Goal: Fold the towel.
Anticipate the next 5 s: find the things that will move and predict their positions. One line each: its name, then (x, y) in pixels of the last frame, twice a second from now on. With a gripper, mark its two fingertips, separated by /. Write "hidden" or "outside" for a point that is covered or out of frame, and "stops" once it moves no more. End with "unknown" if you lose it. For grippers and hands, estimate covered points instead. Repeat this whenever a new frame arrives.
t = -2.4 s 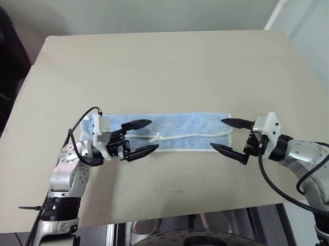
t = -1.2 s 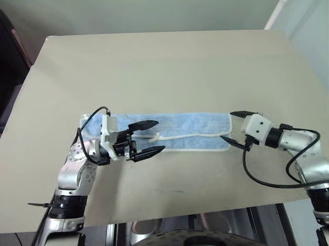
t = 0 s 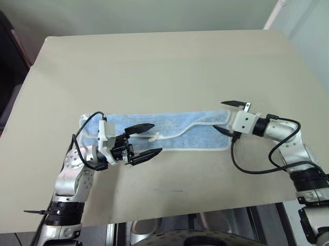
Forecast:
light blue towel: (156, 132) (156, 132) (156, 132) (158, 130) (166, 127) (180, 119) (184, 116) (191, 102) stops
left gripper: (155, 125)/(163, 149) (155, 125)/(162, 149) (155, 125)/(163, 149) (153, 122)/(161, 146) (145, 111)/(154, 135) (138, 109)/(148, 133) (130, 106)/(141, 129) (131, 105)/(141, 128) (132, 109)/(141, 131) (136, 112)/(141, 129) (136, 117)/(139, 122)
right gripper: (221, 103)/(212, 125) (222, 99)/(215, 124) (214, 113)/(212, 122) (217, 111)/(217, 115) (223, 93)/(223, 97) (233, 73)/(233, 77) (240, 69)/(240, 73) (253, 46)/(253, 51) (255, 41)/(255, 46) (254, 44)/(254, 49) (252, 47)/(252, 52)

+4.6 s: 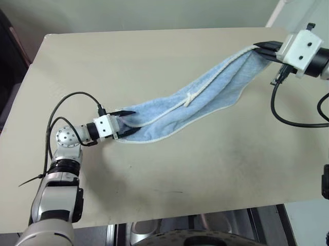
light blue towel: (192, 99) (191, 100) (177, 95) (194, 63) (189, 40) (186, 70) (181, 107) (176, 130) (177, 125) (177, 122) (177, 121)
left gripper: (136, 112)/(141, 128) (136, 118)/(138, 120) (120, 50)/(122, 52) (113, 27)/(115, 28) (106, 10)/(109, 12) (110, 59)/(112, 60) (107, 106)/(109, 108) (98, 132)/(100, 134) (103, 108)/(105, 110) (111, 102)/(113, 103) (108, 95)/(115, 101)
right gripper: (253, 44)/(253, 49) (252, 48)/(252, 53) (258, 48)/(258, 53) (273, 26)/(272, 31) (274, 16)/(273, 21) (261, 65)/(260, 69) (250, 129)/(250, 132) (254, 156)/(253, 159) (251, 126)/(249, 129) (245, 110)/(244, 113) (247, 100)/(238, 115)

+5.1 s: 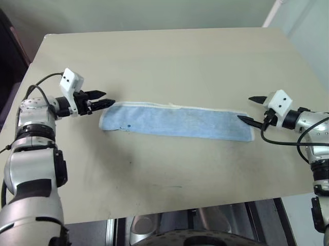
light blue towel: (177, 121) (178, 121) (178, 121) (178, 121) (179, 121) (180, 121) (194, 125) (211, 129) (217, 129) (202, 127) (193, 126)
left gripper: (106, 93)/(116, 101) (120, 97)/(130, 110) (140, 107)/(146, 123) (160, 118)/(163, 136) (163, 119)/(166, 138) (163, 119)/(167, 138) (163, 117)/(166, 137) (161, 115)/(164, 135) (163, 110)/(167, 129) (165, 108)/(169, 128) (166, 108)/(170, 128)
right gripper: (248, 98)/(237, 116) (247, 110)/(238, 122) (244, 130)/(239, 130) (240, 150)/(240, 138) (244, 144)/(244, 130) (250, 140)/(249, 126) (265, 145)/(263, 136) (283, 151)/(281, 145) (293, 137)/(290, 132) (250, 118)/(248, 116) (213, 130)/(211, 129)

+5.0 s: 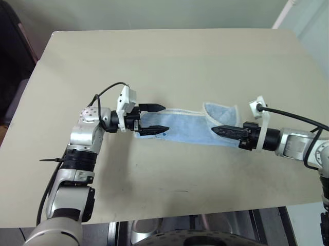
light blue towel: (193, 126) (191, 126) (189, 127) (188, 126) (187, 125) (186, 125) (186, 125) (185, 124) (185, 125) stops
left gripper: (166, 108)/(170, 128) (165, 108)/(169, 129) (165, 109)/(169, 130) (164, 108)/(168, 129) (164, 108)/(168, 128) (164, 105)/(169, 124) (174, 98)/(177, 111) (212, 115)/(213, 116) (214, 121)/(215, 123) (203, 122)/(204, 123) (174, 110)/(175, 110)
right gripper: (213, 130)/(211, 129) (214, 126)/(210, 128) (218, 120)/(211, 126) (221, 121)/(212, 130) (207, 117)/(198, 127) (200, 108)/(191, 118) (216, 102)/(210, 109) (228, 100)/(226, 101) (219, 104)/(218, 105) (216, 107)/(214, 108) (211, 100)/(206, 107)

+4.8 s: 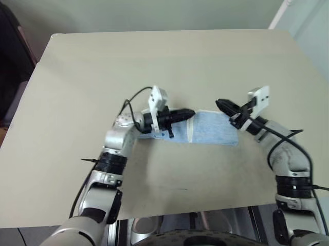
light blue towel: (186, 127) (185, 127) (183, 126) (181, 125) (178, 125) (179, 125) (185, 124) (194, 122) (203, 124) (211, 126) (212, 126)
left gripper: (194, 112)/(195, 113) (144, 106)/(146, 105) (130, 131)/(132, 130) (134, 138)/(141, 131) (130, 137)/(138, 127) (135, 131)/(137, 128) (146, 119)/(148, 117) (175, 117)/(177, 116) (208, 128)/(210, 127) (229, 134)/(231, 133) (239, 138)/(241, 138)
right gripper: (218, 99)/(215, 101) (201, 100)/(192, 115) (190, 100)/(179, 117) (193, 100)/(181, 115) (195, 101)/(182, 115) (198, 100)/(184, 114) (207, 98)/(193, 112) (221, 95)/(205, 109) (240, 91)/(222, 102) (252, 90)/(232, 100) (254, 90)/(233, 99)

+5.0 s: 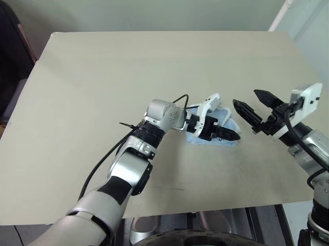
light blue towel: (212, 126) (211, 126) (211, 126) (212, 126) (214, 130) (214, 128) (214, 130) (211, 128) (209, 127) (220, 122) (262, 98)
left gripper: (239, 138)/(241, 138) (260, 108)/(262, 107) (208, 108)/(209, 108) (205, 118)/(206, 119) (209, 134)/(210, 135) (207, 137)/(208, 138) (200, 104)/(206, 126) (193, 107)/(199, 130) (188, 109)/(195, 132) (190, 109)/(197, 132) (190, 104)/(197, 126)
right gripper: (254, 90)/(233, 99) (259, 80)/(237, 90) (245, 84)/(239, 88) (226, 99)/(224, 100) (221, 119)/(219, 120) (230, 104)/(220, 107) (244, 119)/(241, 116) (231, 127)/(229, 125) (224, 132)/(222, 131) (236, 127)/(234, 125) (276, 101)/(274, 97)

